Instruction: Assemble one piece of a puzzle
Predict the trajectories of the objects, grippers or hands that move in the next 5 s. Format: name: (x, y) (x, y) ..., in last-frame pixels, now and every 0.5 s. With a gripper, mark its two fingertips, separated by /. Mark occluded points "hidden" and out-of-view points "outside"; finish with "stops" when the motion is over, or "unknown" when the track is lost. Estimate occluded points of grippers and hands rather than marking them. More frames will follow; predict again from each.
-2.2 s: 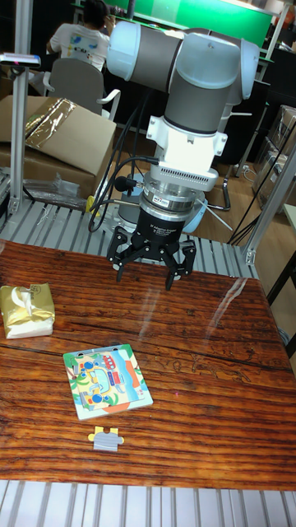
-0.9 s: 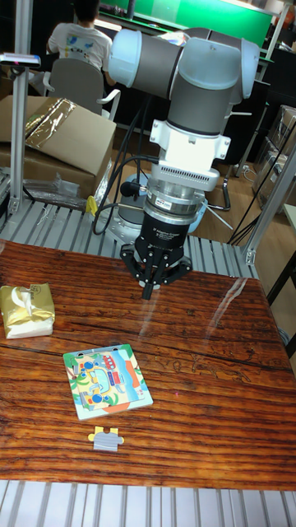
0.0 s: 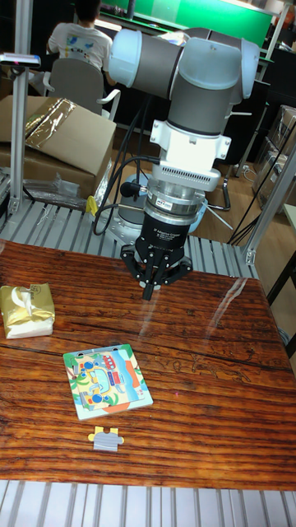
black two-finger gripper: (144, 299)/(148, 300) (144, 299)/(148, 300) (144, 300)/(147, 301) (143, 301)/(147, 302) (143, 302)/(147, 303) (143, 302)/(147, 303) (143, 303)/(146, 304) (142, 303)/(146, 304) (141, 302)/(145, 303) (139, 301)/(143, 302) (138, 301)/(142, 302)

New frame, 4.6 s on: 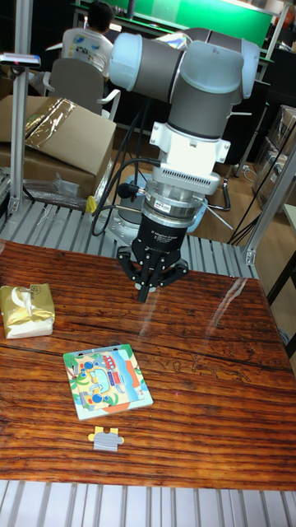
black two-finger gripper: (139, 301)/(143, 302) (138, 301)/(142, 302) (137, 301)/(141, 301) (137, 301)/(140, 301) (136, 300)/(140, 301) (136, 299)/(139, 300) (135, 299)/(138, 300) stops

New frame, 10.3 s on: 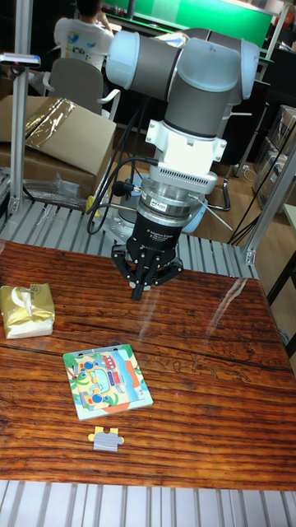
black two-finger gripper: (134, 299)/(137, 300) (134, 299)/(138, 300) (134, 299)/(138, 300) (134, 299)/(137, 300) (133, 298)/(137, 299) (133, 298)/(137, 299) (135, 298)/(138, 299) (136, 298)/(140, 299) (137, 299)/(141, 300) (139, 300)/(143, 301) (140, 301)/(144, 302)

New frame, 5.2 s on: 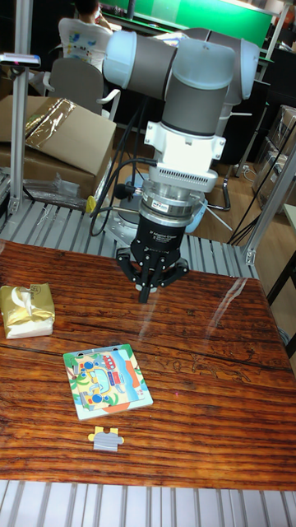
black two-finger gripper: (141, 302)/(145, 303) (138, 303)/(147, 304) (134, 304)/(150, 306) (133, 304)/(152, 307) (133, 304)/(153, 308) (132, 305)/(152, 309) (131, 305)/(150, 309) (130, 306)/(150, 310) (131, 308)/(151, 312) (133, 310)/(153, 314) (135, 315)/(156, 319)

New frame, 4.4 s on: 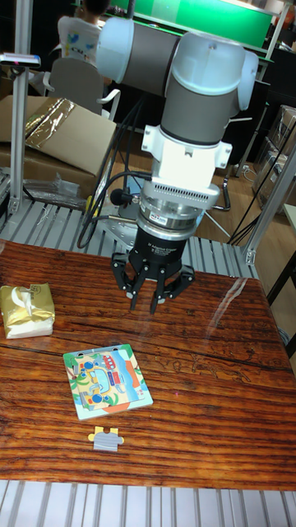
black two-finger gripper: (132, 309)/(152, 314) (134, 314)/(156, 318) (136, 319)/(159, 322) (134, 331)/(159, 334) (131, 342)/(160, 345) (126, 358)/(156, 361) (119, 377)/(149, 379) (112, 395)/(142, 397) (112, 377)/(141, 380) (111, 372)/(141, 375) (110, 378)/(140, 380)

